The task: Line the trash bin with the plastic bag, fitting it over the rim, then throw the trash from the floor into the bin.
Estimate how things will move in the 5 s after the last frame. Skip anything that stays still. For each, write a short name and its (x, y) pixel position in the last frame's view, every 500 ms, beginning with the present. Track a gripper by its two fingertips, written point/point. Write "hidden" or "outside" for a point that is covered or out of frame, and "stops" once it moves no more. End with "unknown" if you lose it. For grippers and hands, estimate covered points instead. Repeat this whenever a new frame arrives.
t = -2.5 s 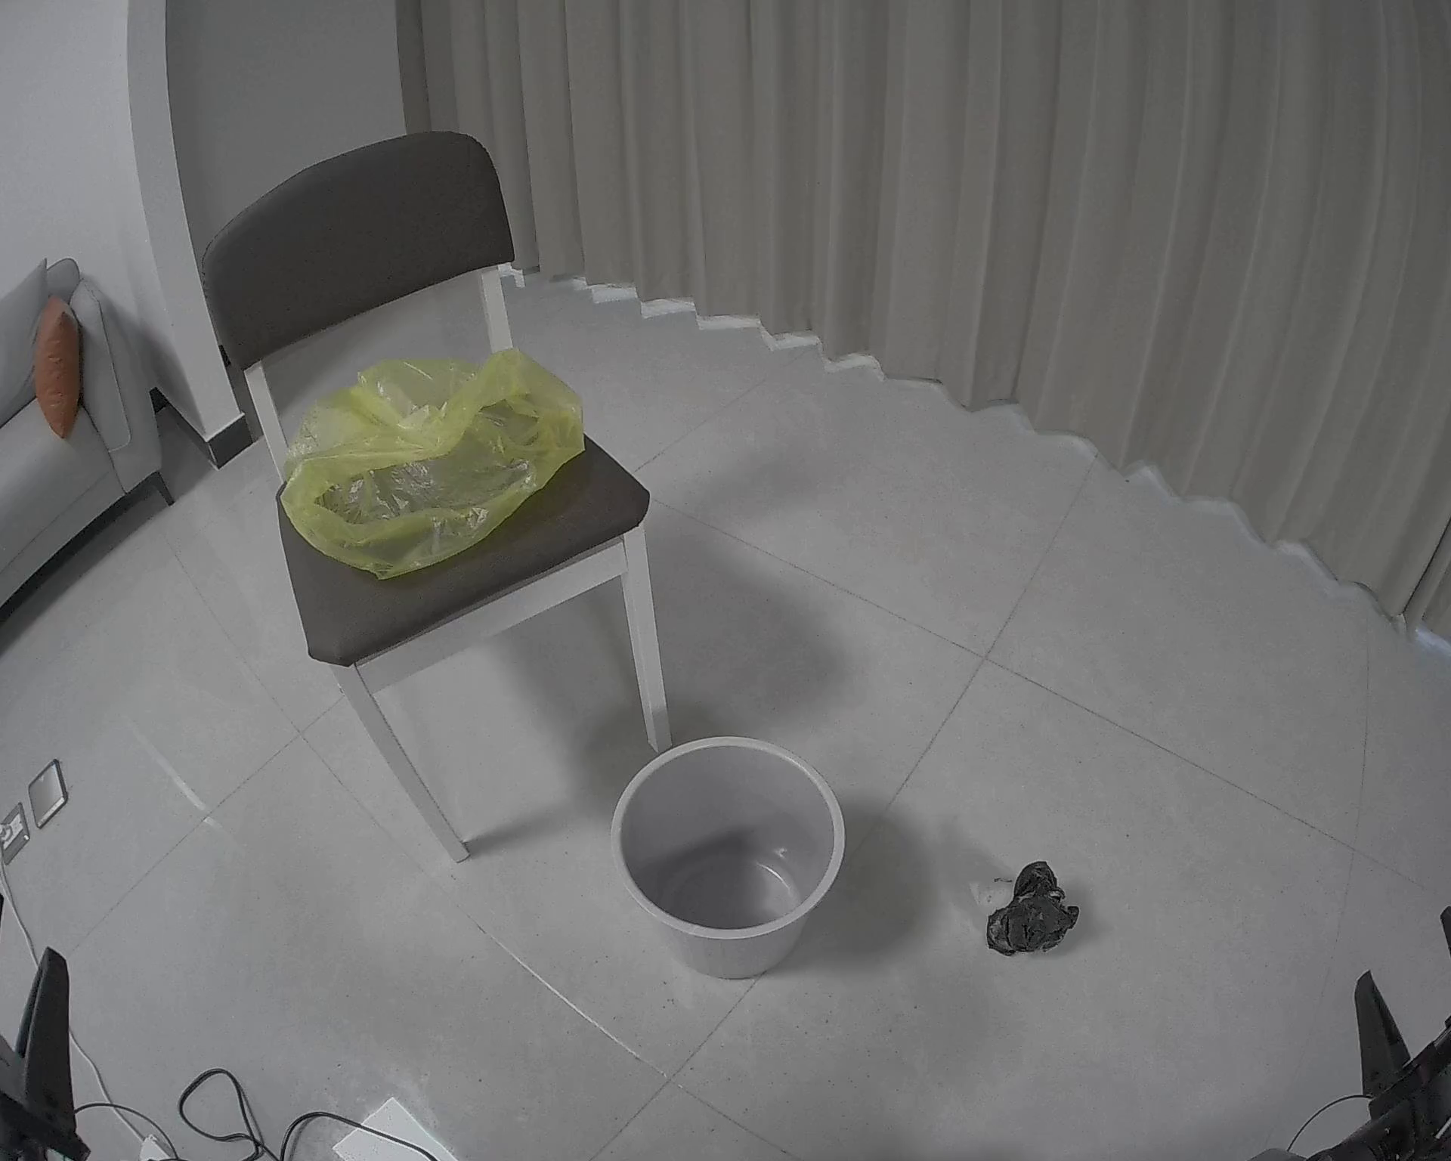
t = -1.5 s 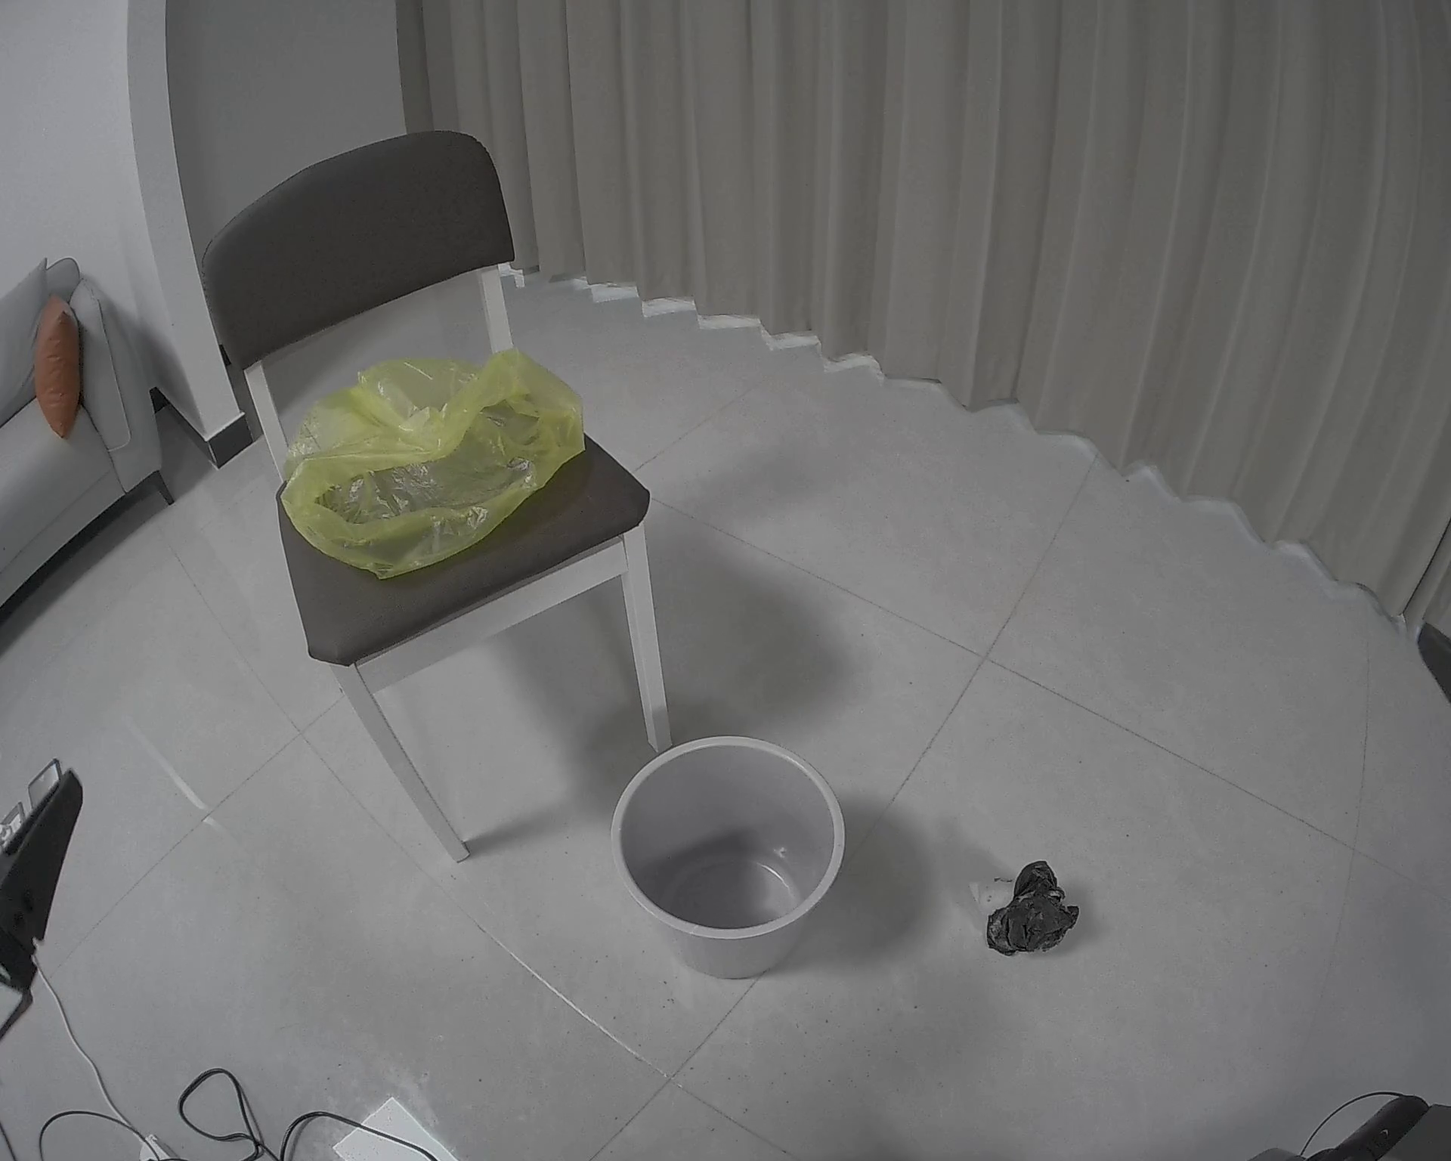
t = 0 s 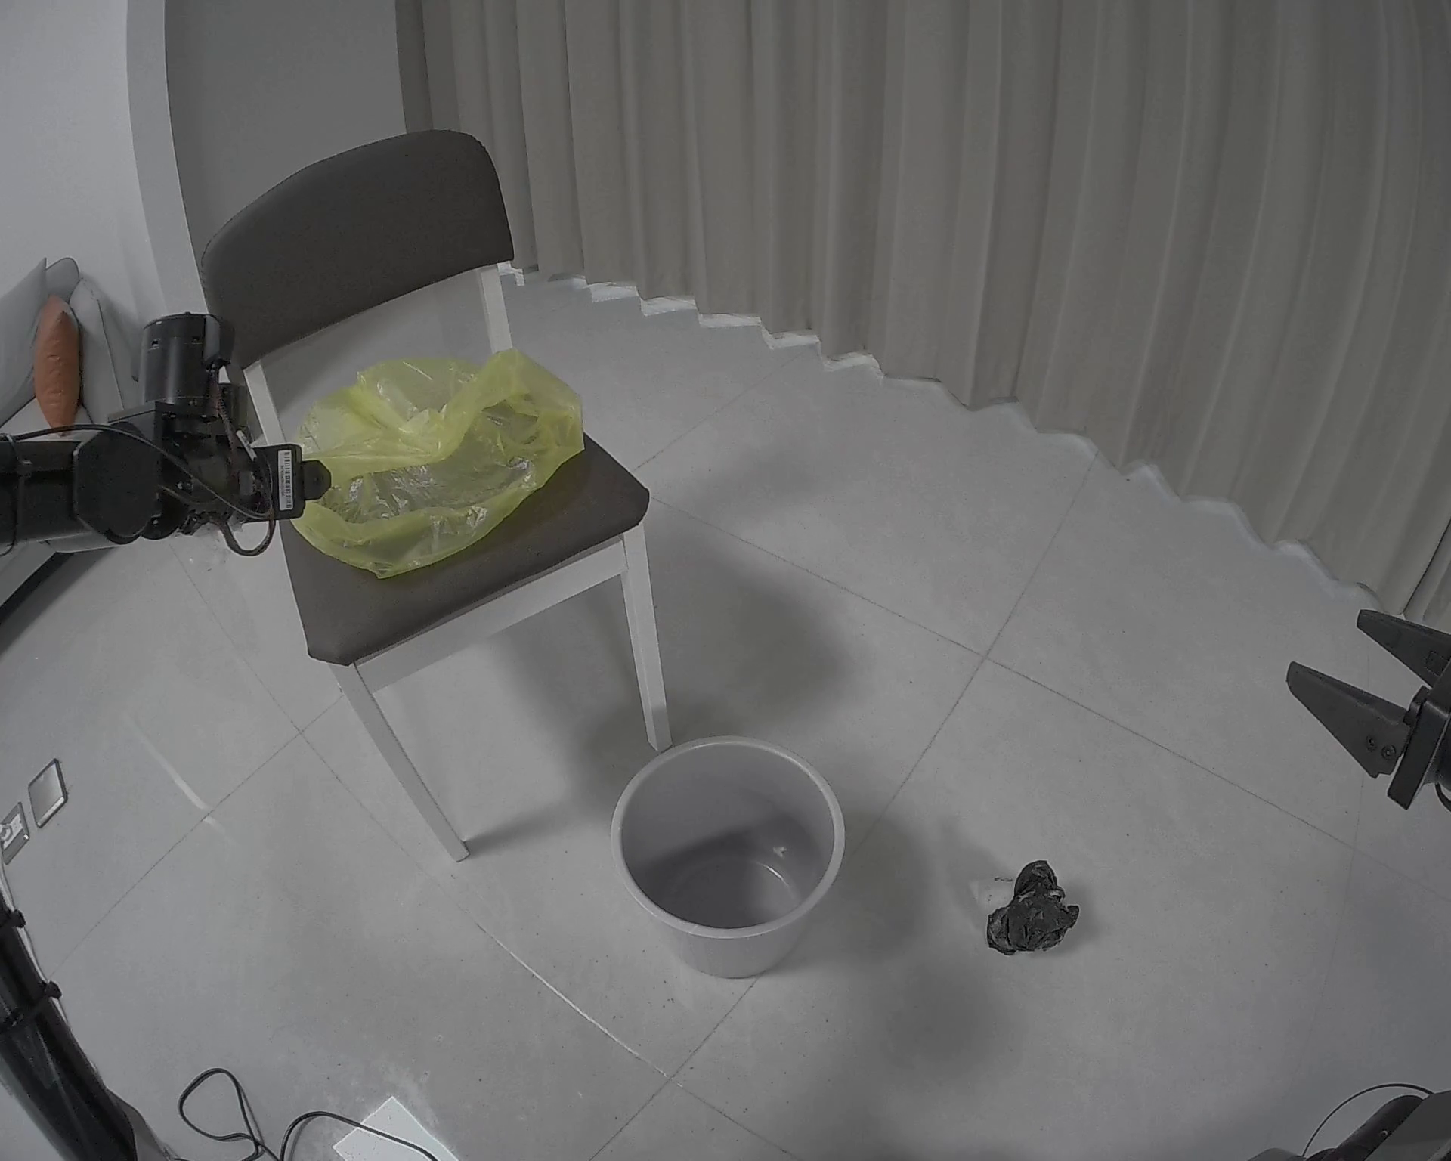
yellow plastic bag: (433, 463) (433, 463) (433, 463) (433, 466) (430, 467) (425, 467) (419, 460) (408, 397) (370, 569) (572, 704) (742, 801)
robot's left gripper: (229, 494)/(325, 486) (254, 496)/(344, 489) (284, 551)/(370, 548) (277, 557)/(361, 552) (265, 534)/(349, 527) (290, 560)/(342, 556) (308, 517)/(312, 517) (353, 356)/(358, 355) (406, 367)/(407, 370) (579, 591)/(579, 599) (681, 545)/(682, 554)
robot's right gripper: (1294, 669)/(1360, 622) (1284, 674)/(1352, 631) (1280, 673)/(1349, 634) (1277, 677)/(1346, 638) (1275, 683)/(1344, 641) (1272, 692)/(1340, 648) (1272, 692)/(1340, 647) (1265, 700)/(1327, 648) (1239, 680)/(1270, 621) (1127, 616)/(1166, 587) (1015, 764)/(1061, 713)

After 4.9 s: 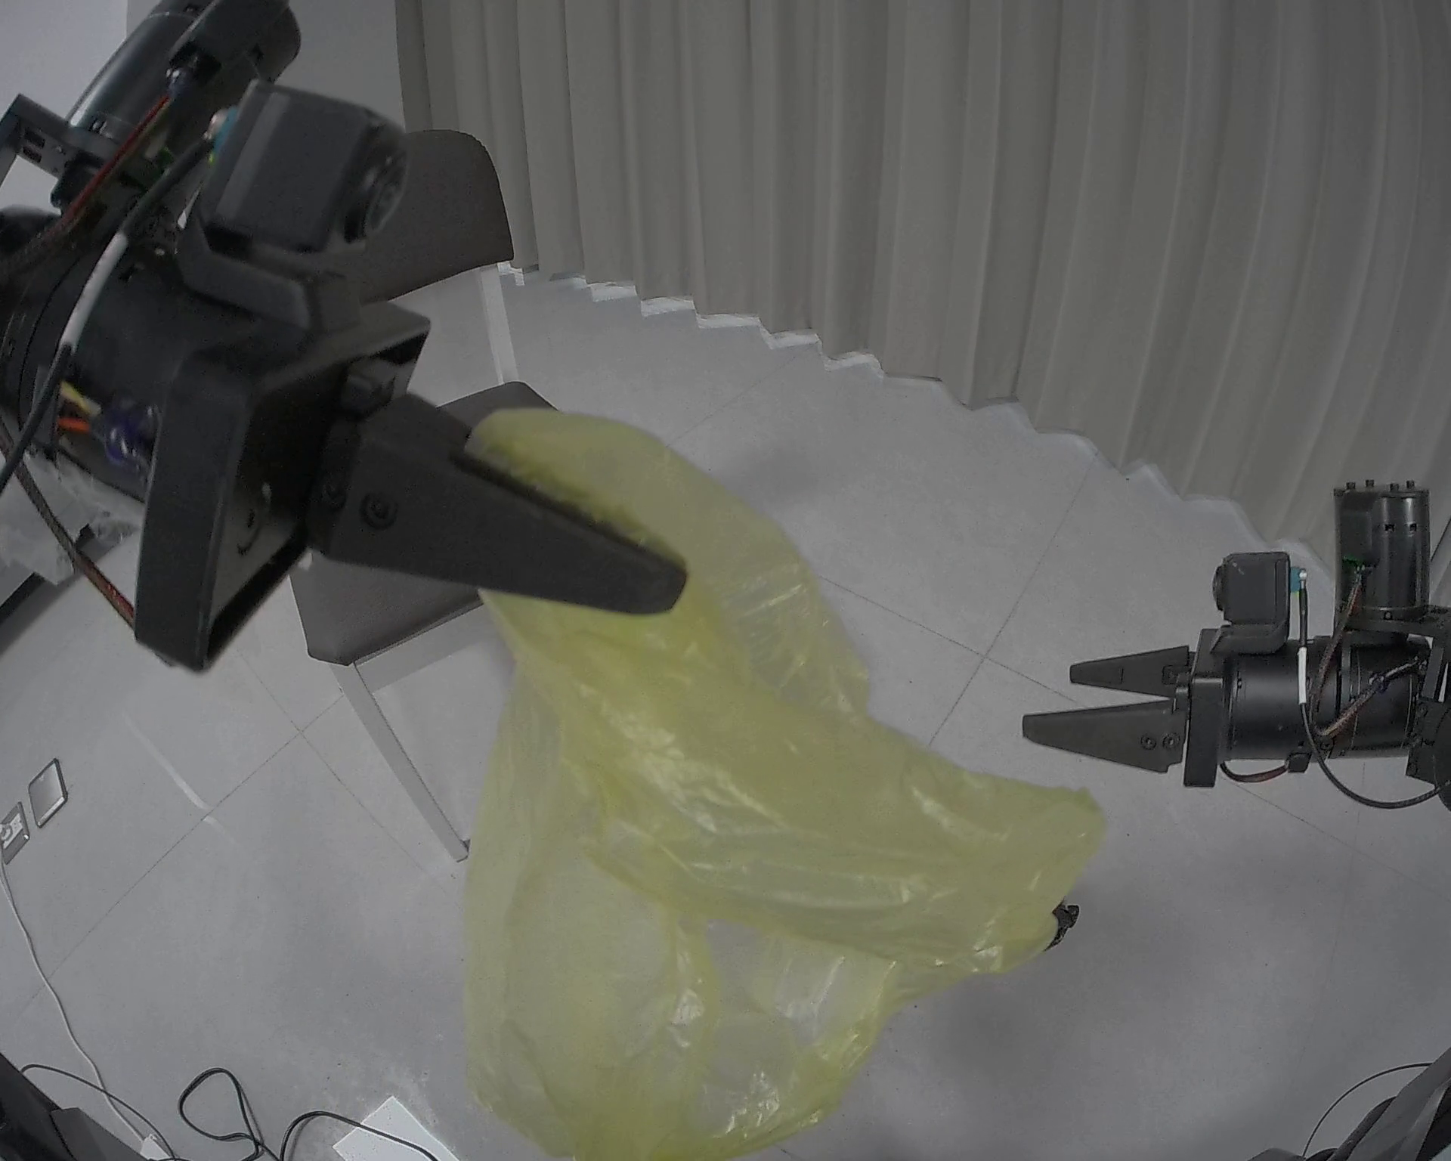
yellow plastic bag: (734, 812) (771, 758) (791, 729) (785, 736) (768, 737) (745, 734) (721, 731) (722, 756) (767, 753) (736, 803) (719, 868)
robot's left gripper: (666, 583)/(667, 593) (775, 593)/(778, 602) (798, 616)/(801, 626) (775, 592)/(778, 601) (545, 437)/(548, 440) (535, 550)/(541, 551) (558, 665)/(564, 666) (598, 693)/(604, 694) (681, 671)/(686, 671) (619, 774)/(624, 774) (580, 864)/(585, 864)
robot's right gripper: (1028, 724)/(1074, 680) (996, 842)/(1043, 774) (976, 850)/(1027, 788) (1000, 815)/(1003, 811) (990, 722)/(992, 719) (917, 676)/(921, 674) (829, 697)/(833, 695) (811, 746)/(815, 744) (874, 747)/(877, 746) (831, 785)/(835, 784) (845, 865)/(849, 863)

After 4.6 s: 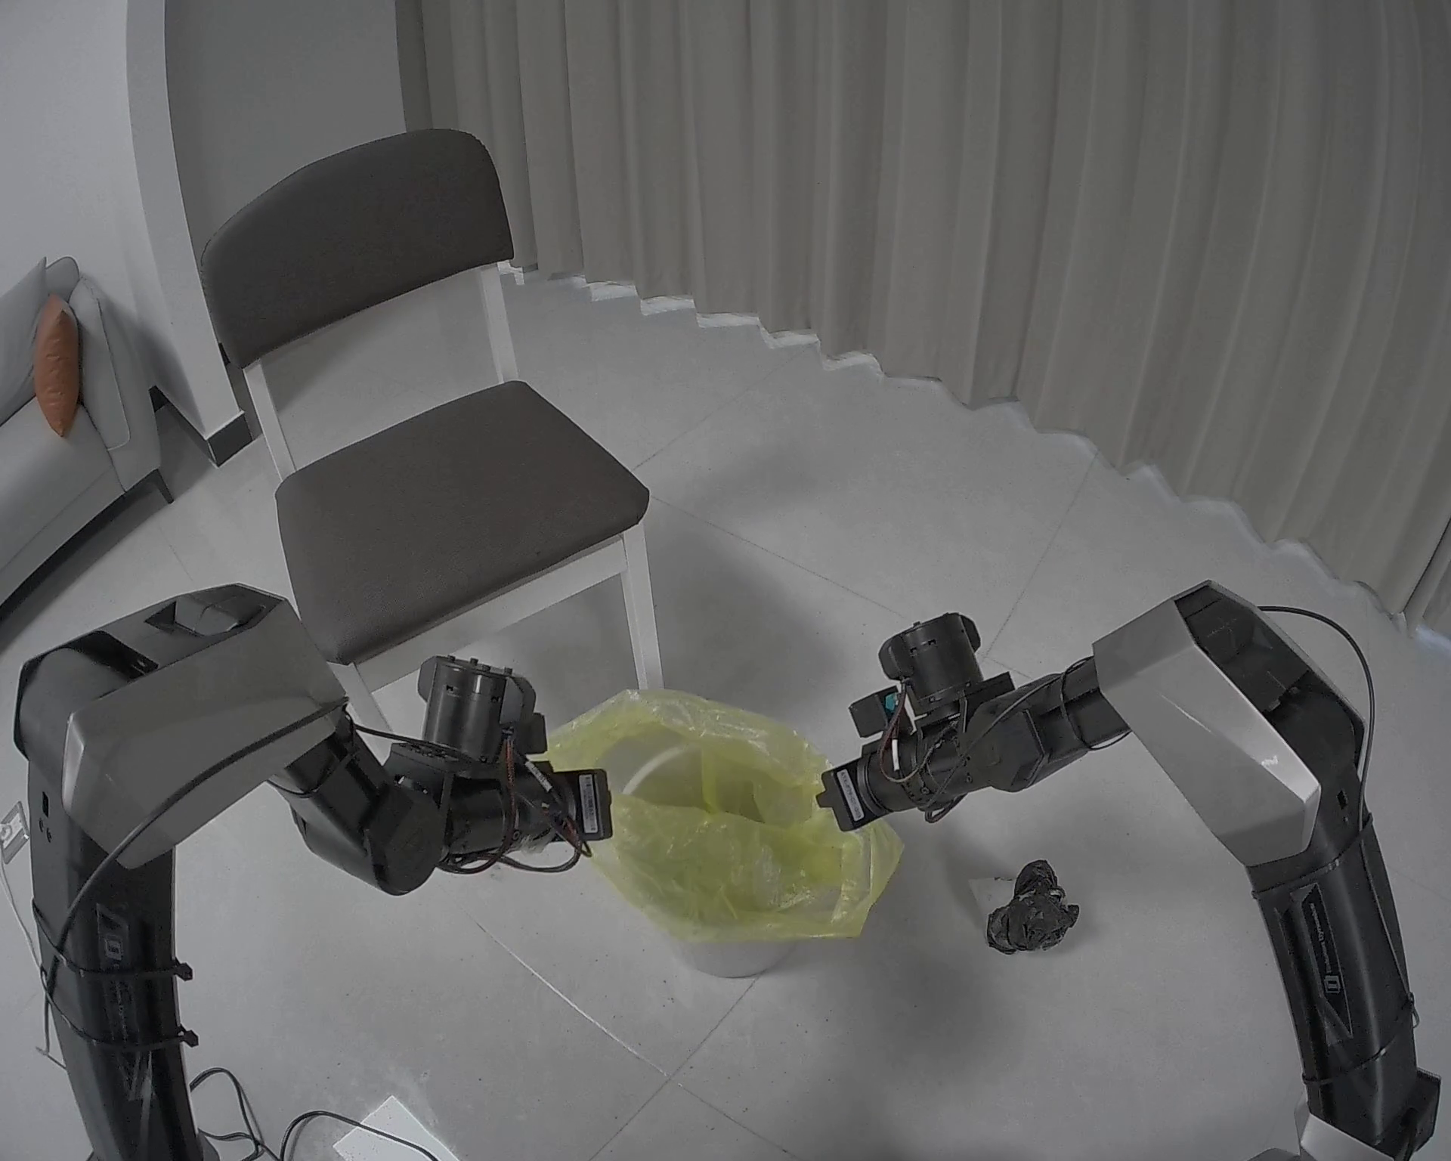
yellow plastic bag: (725, 816) (720, 862) (723, 840) (723, 852) (719, 849) (724, 850) (730, 853) (728, 841) stops
robot's left gripper: (605, 799)/(609, 799) (582, 865)/(587, 865) (588, 843)/(592, 843) (573, 888)/(578, 888) (577, 889)/(582, 889) (582, 878)/(587, 878) (584, 858)/(589, 858) (591, 842)/(595, 841) (593, 853)/(605, 852) (563, 847)/(642, 835) (562, 823)/(645, 827)
robot's right gripper: (823, 801)/(827, 799) (845, 862)/(849, 860) (831, 800)/(835, 799) (866, 828)/(870, 827) (853, 824)/(857, 822) (876, 862)/(880, 860) (882, 826)/(885, 825) (853, 833)/(921, 813) (789, 811)/(874, 781) (764, 854)/(848, 818) (807, 689)/(896, 654)

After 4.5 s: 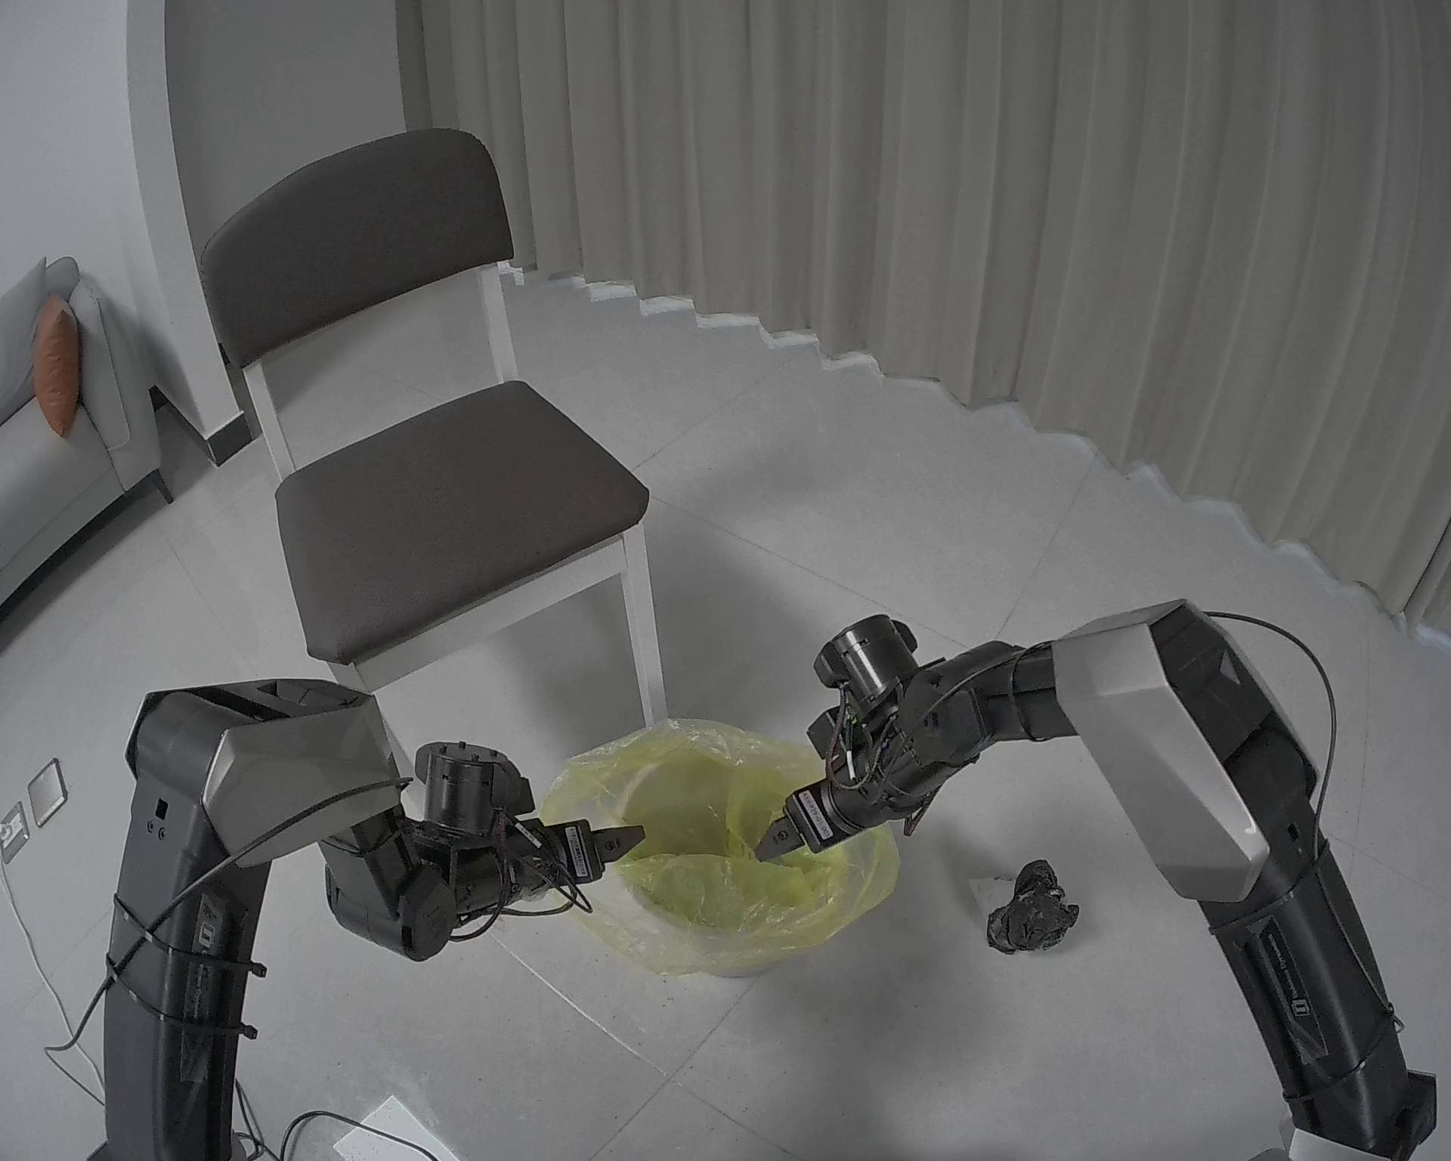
robot's left gripper: (563, 847)/(642, 835) (562, 823)/(645, 827) (553, 810)/(639, 834) (492, 851)/(582, 872) (485, 784)/(577, 804) (540, 719)/(621, 768) (595, 711)/(671, 762) (659, 724)/(668, 730) (669, 666)/(673, 668) (677, 744)/(682, 746) (677, 780)/(681, 781)
robot's right gripper: (764, 854)/(848, 818) (807, 689)/(896, 654) (851, 649)/(940, 612) (857, 675)/(944, 632) (869, 677)/(957, 634) (889, 678)/(977, 635) (904, 674)/(991, 631) (939, 671)/(1024, 633) (949, 675)/(1032, 638) (950, 687)/(1032, 650) (953, 690)/(1035, 654)

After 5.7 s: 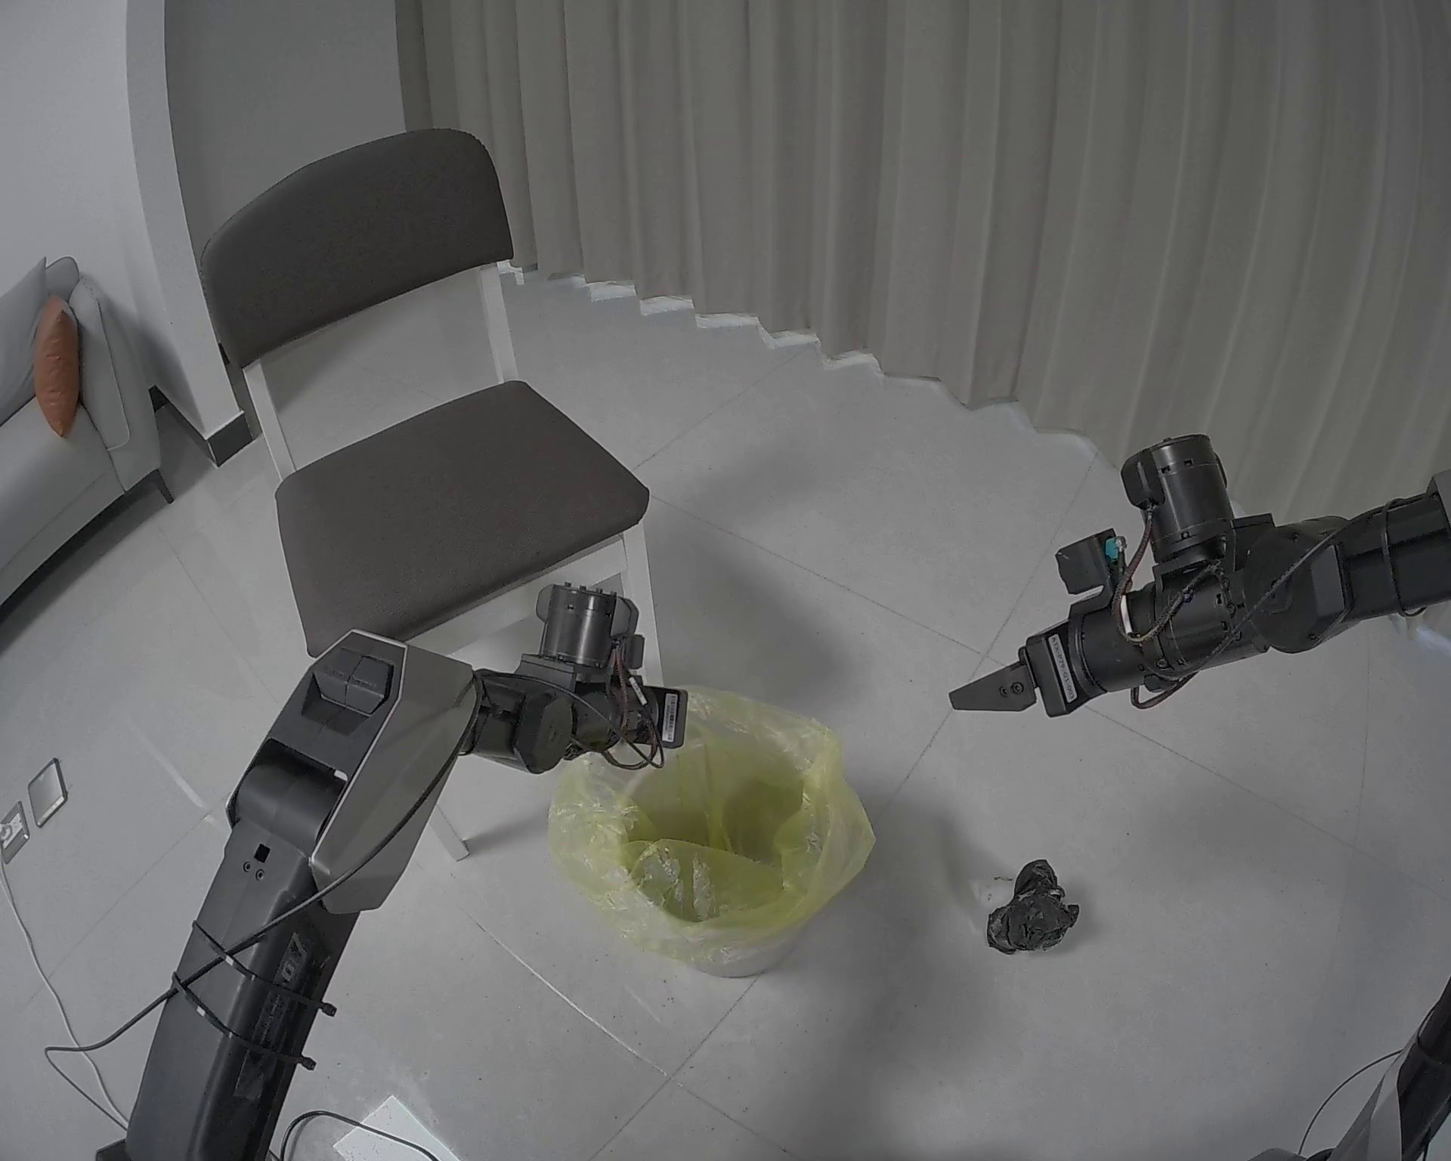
yellow plastic bag: (712, 823) (713, 839) (714, 837) (714, 837) (714, 837) (714, 838) (713, 862) stops
robot's left gripper: (669, 706)/(673, 707) (642, 769)/(650, 770) (608, 687)/(694, 694) (575, 564)/(671, 569) (532, 585)/(636, 594) (520, 558)/(626, 567) (518, 582)/(624, 591) (525, 598)/(632, 610) stops
robot's right gripper: (957, 699)/(1038, 661) (959, 708)/(1039, 670) (948, 709)/(1027, 669) (860, 695)/(943, 650) (772, 683)/(852, 635) (786, 692)/(861, 647) (801, 712)/(876, 669) (808, 756)/(881, 714) (790, 805)/(862, 759) (820, 812)/(835, 802) (850, 774)/(853, 771)

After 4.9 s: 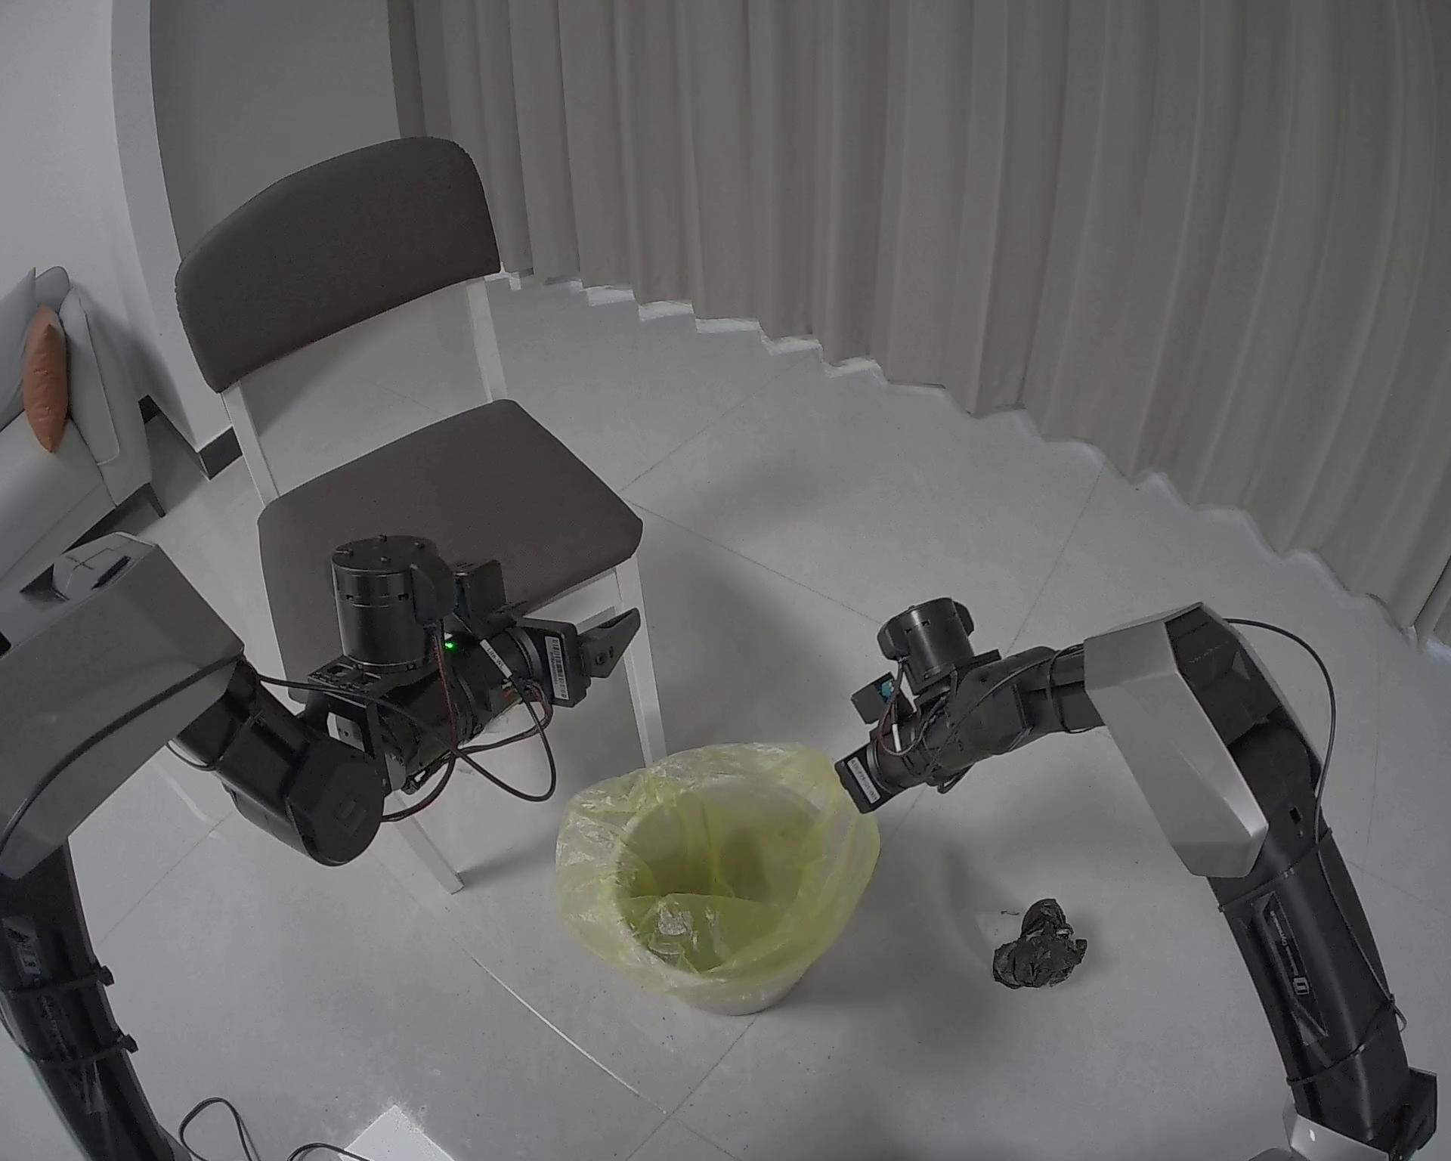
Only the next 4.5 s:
robot's left gripper: (529, 609)/(634, 623) (527, 609)/(633, 622) (528, 611)/(633, 625) (530, 612)/(635, 625) (533, 615)/(637, 629) (527, 628)/(631, 641) (542, 630)/(646, 647) (551, 615)/(654, 630) (562, 628)/(664, 644) (565, 635)/(666, 652)
robot's right gripper: (846, 783)/(850, 781) (867, 795)/(870, 793) (867, 834)/(871, 831) (859, 854)/(863, 852) (858, 852)/(873, 842) (875, 815)/(946, 774) (987, 784)/(1054, 753) (987, 788)/(1053, 760) (989, 859)/(1054, 833) (991, 887)/(1056, 861)

